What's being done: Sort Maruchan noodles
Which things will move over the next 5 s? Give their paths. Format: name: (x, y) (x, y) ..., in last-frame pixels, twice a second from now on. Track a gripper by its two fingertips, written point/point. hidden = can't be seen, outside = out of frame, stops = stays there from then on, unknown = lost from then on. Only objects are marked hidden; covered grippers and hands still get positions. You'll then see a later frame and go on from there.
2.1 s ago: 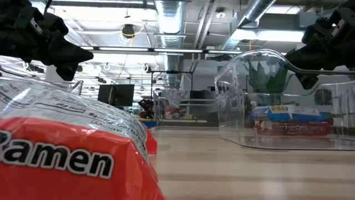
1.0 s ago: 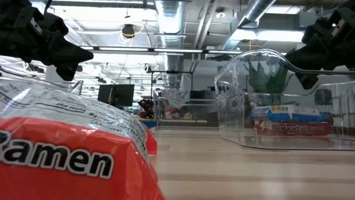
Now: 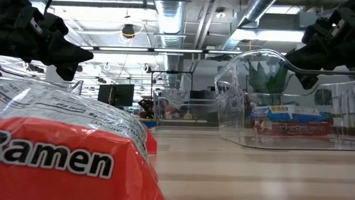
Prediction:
magenta Maruchan ramen packet: hidden hidden hidden hidden hidden hidden hidden hidden hidden (138, 67) (158, 97)
robot's left gripper: (92, 56)/(92, 56) (92, 56)/(92, 56) (92, 56)/(92, 56) (92, 56)/(92, 56) (100, 44)/(100, 44) (108, 62)/(113, 60) (121, 99)/(127, 98) (122, 116)/(127, 118) (121, 116)/(121, 117) (134, 61)/(134, 61) (178, 42)/(178, 42)

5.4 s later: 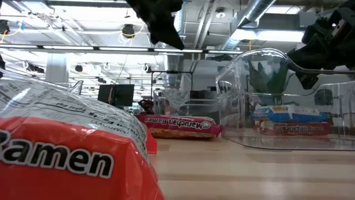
magenta Maruchan ramen packet: (179, 127) (179, 127) (179, 127) (183, 126) (188, 119) (195, 65) (189, 76) (181, 100) (180, 107) (181, 117) (182, 121)
clear plastic bin: (290, 102) (290, 102) (290, 102) (292, 102) (297, 102) stops
robot's left gripper: (182, 47)/(182, 47) (158, 60)/(147, 60) (162, 109)/(152, 123) (157, 121)/(146, 137) (157, 117)/(157, 117) (165, 47)/(165, 47) (171, 69)/(171, 69) (172, 81)/(172, 81) (173, 78)/(175, 81) (187, 55)/(191, 55) (190, 35)/(192, 30)

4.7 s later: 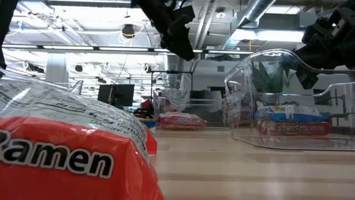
blue Maruchan ramen packet: (290, 114) (290, 114) (290, 114) (290, 114) (290, 114) (290, 114) (290, 114) (291, 113) (293, 108) (281, 79) (295, 27)
robot's left gripper: (189, 59)/(193, 57) (176, 18)/(177, 10) outside (131, 3)/outside (132, 5)/outside (132, 7)/outside stops
robot's right gripper: (281, 64)/(280, 67) (281, 64)/(280, 67) (282, 63)/(281, 66) (275, 25)/(273, 29) (283, 63)/(284, 66) (299, 95)/(311, 98) (290, 107)/(307, 108) (294, 113)/(299, 113) (300, 97)/(300, 97) (280, 65)/(280, 65) (284, 7)/(284, 7)

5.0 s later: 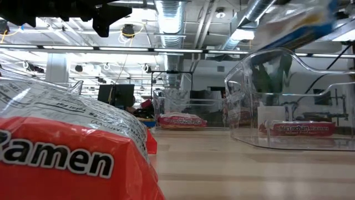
blue Maruchan ramen packet: (295, 27) (313, 128) stops
magenta Maruchan ramen packet: (297, 128) (297, 128) (297, 128) (297, 128) (297, 128) (298, 125) (304, 117) (283, 79) (223, 49) (219, 74) (218, 103)
robot's left gripper: (132, 9)/outside (132, 6)/outside (132, 6)/outside (131, 4)/outside (131, 4)/outside (131, 1)/outside outside outside outside stops
robot's right gripper: (284, 7)/(284, 7) (279, 40)/(279, 40) (300, 65)/(306, 65) (300, 94)/(316, 94) (302, 120)/(319, 121) (307, 124)/(315, 124) (313, 105)/(313, 105) (286, 64)/(286, 64) (233, 39)/(233, 39) (220, 75)/(220, 75) (213, 77)/(217, 78)

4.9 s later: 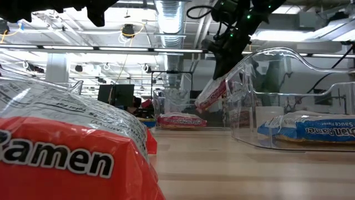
magenta Maruchan ramen packet: (216, 92) (220, 118) stops
robot's left gripper: outside outside (125, 6)/outside (129, 42)/(132, 38) (116, 85)/(122, 84) (101, 108)/(106, 111) (99, 114)/(103, 118) (107, 105)/(107, 105) (106, 100)/(107, 101) (103, 107)/(109, 111) (96, 118)/(101, 123)
robot's right gripper: (214, 78)/(215, 79) (218, 66)/(223, 68) (246, 55)/(250, 58) (237, 13)/(239, 21) (237, 13)/(239, 21) (237, 13)/(240, 21) stops

